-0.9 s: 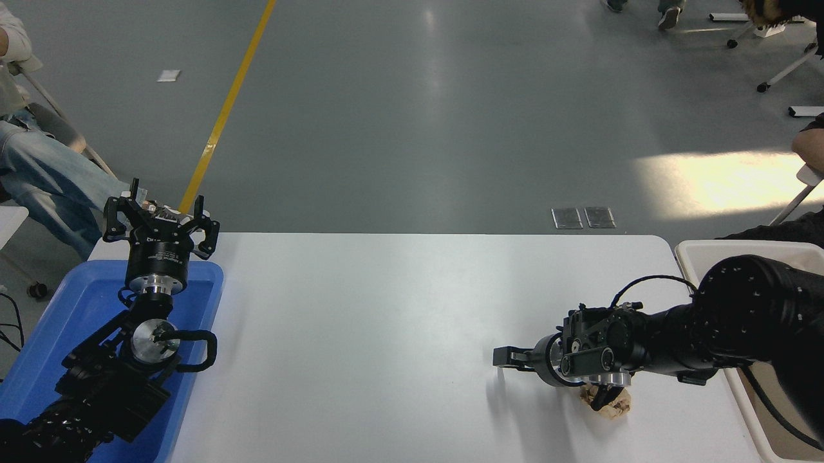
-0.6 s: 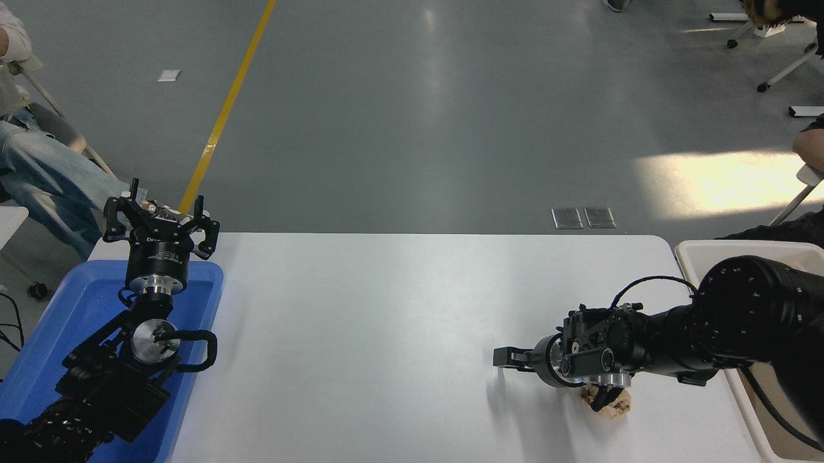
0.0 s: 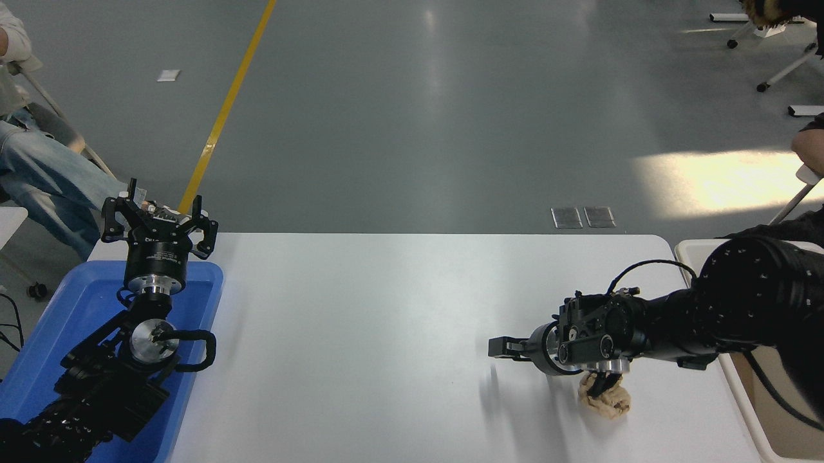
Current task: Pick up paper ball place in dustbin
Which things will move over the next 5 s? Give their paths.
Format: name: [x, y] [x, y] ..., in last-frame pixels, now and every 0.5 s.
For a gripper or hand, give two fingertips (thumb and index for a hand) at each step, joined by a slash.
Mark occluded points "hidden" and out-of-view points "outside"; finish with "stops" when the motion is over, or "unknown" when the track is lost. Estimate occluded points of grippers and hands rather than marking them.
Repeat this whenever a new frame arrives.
crumpled brown paper ball: [605, 391] [605, 391] [605, 391] [605, 391] [605, 391] [605, 391] [605, 391] [614, 383] [654, 338] [694, 261] [757, 208]
bystander's hand: outside outside outside outside [694, 226]/[680, 219] [678, 205]/[663, 202] outside outside outside outside outside
robot's right gripper: [501, 352]/[549, 358] [495, 302]/[549, 302] [552, 247]/[616, 245] [630, 255]/[698, 245] [653, 296]/[717, 293] [630, 349]/[686, 351] [590, 381]/[640, 383] [606, 389]/[606, 389] [650, 350]/[650, 350] [696, 256]/[696, 256] [731, 225]/[731, 225]

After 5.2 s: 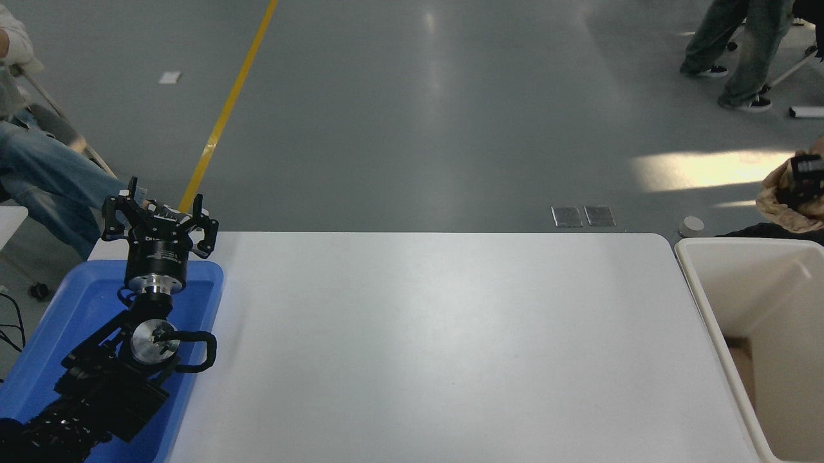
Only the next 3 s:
crumpled brown paper ball: [794, 193] hidden hidden [796, 357] hidden hidden hidden
robot's right gripper: [791, 203]/[791, 203] outside outside [783, 347]/outside [766, 335]/[822, 369] [761, 277]/outside [666, 251]/[728, 263]

